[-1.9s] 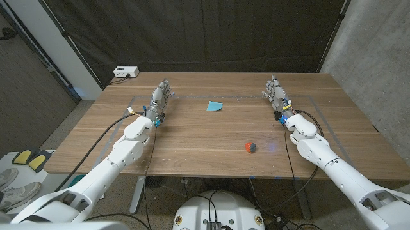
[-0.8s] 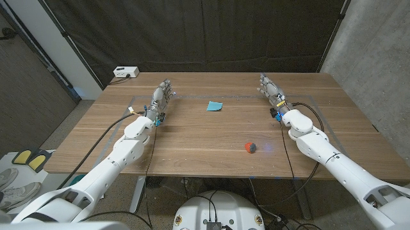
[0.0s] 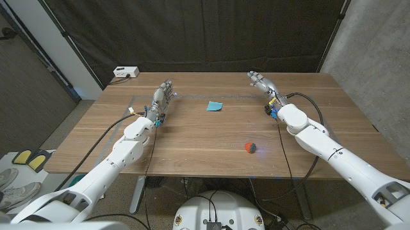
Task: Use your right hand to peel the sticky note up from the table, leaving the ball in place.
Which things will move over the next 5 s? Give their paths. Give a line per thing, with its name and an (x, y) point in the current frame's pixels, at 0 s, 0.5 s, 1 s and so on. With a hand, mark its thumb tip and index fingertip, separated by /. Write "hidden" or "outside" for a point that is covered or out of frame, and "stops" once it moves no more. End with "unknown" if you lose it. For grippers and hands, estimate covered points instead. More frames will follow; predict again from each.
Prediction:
right robot hand: (250, 84)/(249, 73) (239, 81)/(241, 72) (229, 79)/(233, 72) (224, 85)/(228, 75) (220, 91)/(224, 79) (219, 96)/(220, 83) (218, 100)/(217, 88) (218, 104)/(215, 92) (219, 107)/(215, 96) (220, 110)/(215, 100) (220, 112)/(215, 104)

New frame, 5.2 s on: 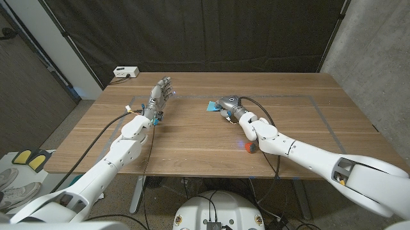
light blue sticky note: (215, 106) (213, 106) (210, 104) (204, 101) (200, 95) (198, 88) (201, 81) (209, 75) (217, 70) (223, 77) (229, 86)
right robot hand: (220, 112)/(215, 105) (216, 109)/(213, 107) (212, 106)/(209, 104) (207, 102)/(204, 101) (203, 98)/(201, 97) (203, 92)/(200, 90) (206, 83)/(204, 81) (213, 77)/(211, 75) (223, 72)/(221, 70) (229, 70)/(230, 66) (233, 68)/(239, 61)

